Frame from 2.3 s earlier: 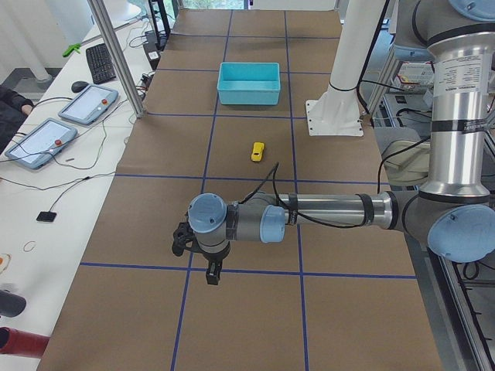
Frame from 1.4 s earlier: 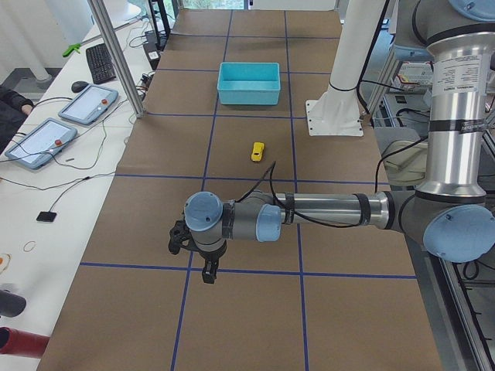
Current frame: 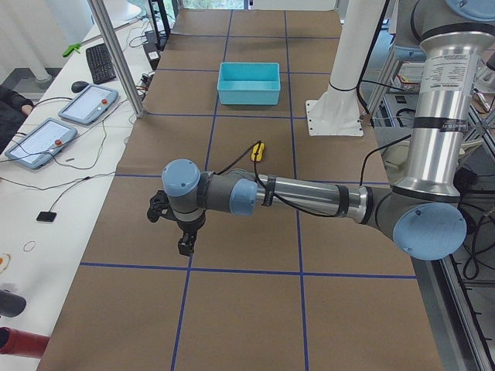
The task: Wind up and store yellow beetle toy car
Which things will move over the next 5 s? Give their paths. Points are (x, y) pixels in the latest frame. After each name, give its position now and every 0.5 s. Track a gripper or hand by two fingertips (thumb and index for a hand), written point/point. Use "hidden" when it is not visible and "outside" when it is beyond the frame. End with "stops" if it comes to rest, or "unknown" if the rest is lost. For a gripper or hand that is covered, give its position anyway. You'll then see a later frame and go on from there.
robot's left gripper: (191, 250)/(201, 225) (190, 223)/(202, 200) (196, 187)/(211, 170) (213, 158)/(231, 146) (218, 144)/(238, 137) (226, 136)/(246, 132) (233, 130)/(253, 130) (242, 126)/(261, 128) (250, 134)/(269, 136) (248, 140)/(266, 142) (246, 144)/(264, 146)

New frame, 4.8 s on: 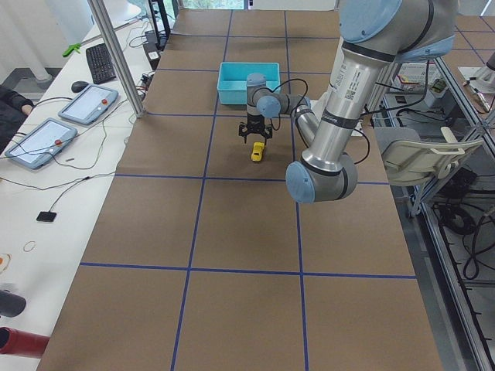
robot's left gripper: (247, 143)/(265, 145) (246, 145)/(264, 147) (246, 144)/(263, 146) (247, 144)/(263, 146) (248, 146)/(264, 148) (250, 146)/(264, 148) (253, 147)/(264, 148) (255, 148)/(265, 149) (255, 148)/(265, 149) (253, 146)/(263, 147) (251, 146)/(261, 147)

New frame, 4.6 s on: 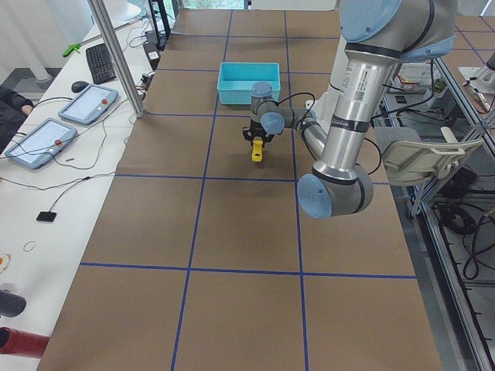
yellow beetle toy car: (258, 151) (256, 152) (255, 153) (256, 157) (257, 161) (257, 167) (258, 170) (258, 169) (258, 169) hidden hidden
robot's left gripper: (253, 146)/(263, 147) (251, 146)/(261, 147) (250, 147)/(260, 148) (250, 150)/(260, 151) (252, 156)/(262, 156) (252, 162)/(263, 162) (253, 167)/(263, 167) (254, 171)/(265, 171) (250, 171)/(267, 171) (248, 172)/(267, 171) (245, 172)/(265, 171)

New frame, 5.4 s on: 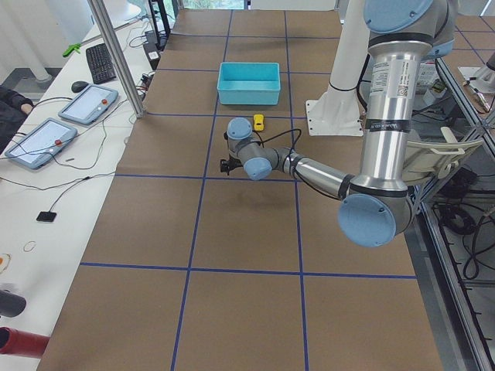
human hand: (32, 109)/(29, 114) (24, 115)/(22, 123) outside outside outside outside outside (26, 117)/(20, 127) (28, 114)/(23, 122) (30, 111)/(27, 118) (31, 109)/(29, 114)
robot's left gripper: (229, 174)/(249, 171) (208, 185)/(227, 175) (192, 212)/(208, 193) (195, 244)/(206, 219) (210, 272)/(217, 244) (214, 277)/(220, 249) (215, 283)/(220, 254) stops
robot's right gripper: (249, 5)/outside (245, 5)/outside (237, 10)/(233, 4) (232, 33)/(223, 27) (236, 52)/(224, 46) (242, 62)/(227, 56) (249, 65)/(233, 61) (254, 79)/(238, 76) (256, 107)/(239, 105) (262, 115)/(246, 113) (263, 118)/(246, 116)

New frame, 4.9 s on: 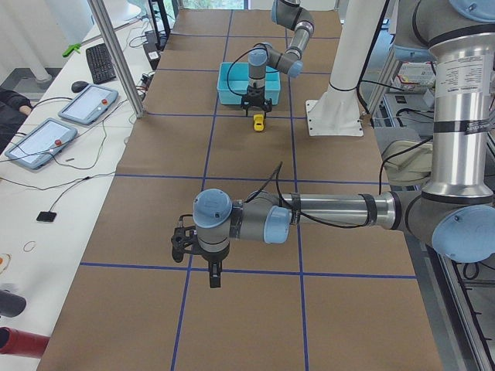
yellow beetle toy car: (258, 122) (258, 122) (259, 123) (260, 114) (261, 93) (256, 85) (250, 79) (249, 80) (250, 84) stops
human hand: (31, 109)/(29, 114) (31, 109)/(29, 114) (31, 109)/(29, 114) (31, 109)/(29, 114) (31, 109)/(29, 114) (31, 109)/(29, 114) (31, 109)/(29, 114) (31, 109)/(29, 114) (31, 109)/(29, 114) (27, 107)/(26, 112) (15, 98)/(13, 105)
robot's right gripper: (262, 117)/(246, 115) (266, 120)/(249, 118) (262, 122)/(252, 121) (261, 118)/(252, 117) (263, 92)/(254, 91) (260, 73)/(252, 72) (254, 74)/(246, 73) (250, 83)/(243, 83) (258, 80)/(244, 79) (259, 60)/(243, 58) (249, 37)/(237, 33)

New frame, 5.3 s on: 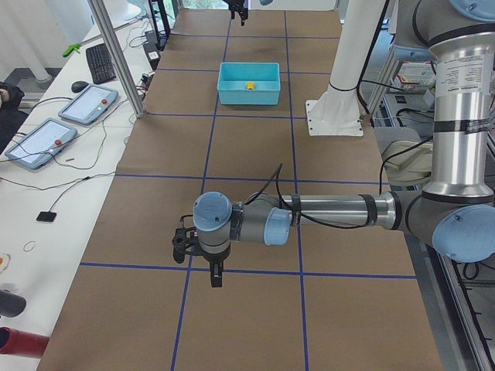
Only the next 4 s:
robot's right gripper: (242, 26)/(233, 20) (244, 15)/(241, 7) (252, 5)/outside (254, 2)/outside (250, 6)/outside (250, 7)/(251, 0) (249, 8)/(250, 1) (246, 11)/(247, 4) (246, 11)/(246, 5)

